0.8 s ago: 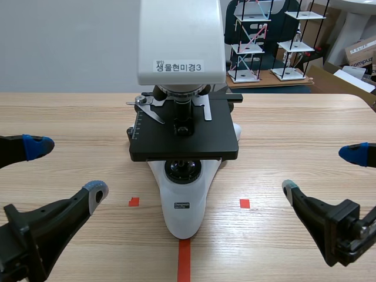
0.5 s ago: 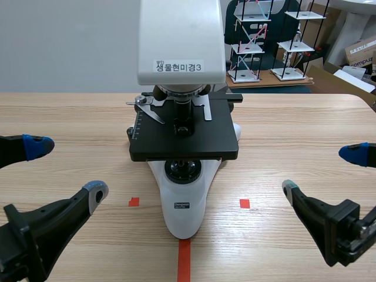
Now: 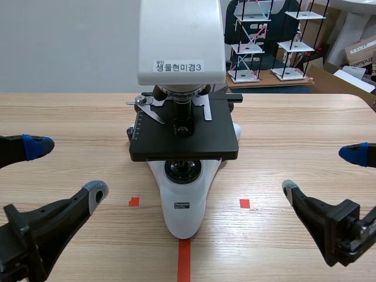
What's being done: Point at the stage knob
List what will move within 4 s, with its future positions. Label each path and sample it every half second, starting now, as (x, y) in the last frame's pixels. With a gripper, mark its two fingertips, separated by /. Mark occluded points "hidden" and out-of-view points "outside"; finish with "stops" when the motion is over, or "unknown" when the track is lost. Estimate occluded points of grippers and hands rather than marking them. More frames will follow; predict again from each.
robot's right gripper: (297, 186)/(351, 155) (321, 193)/(321, 192) (304, 189)/(305, 189) (263, 142)/(263, 142) (256, 139)/(256, 139) stops

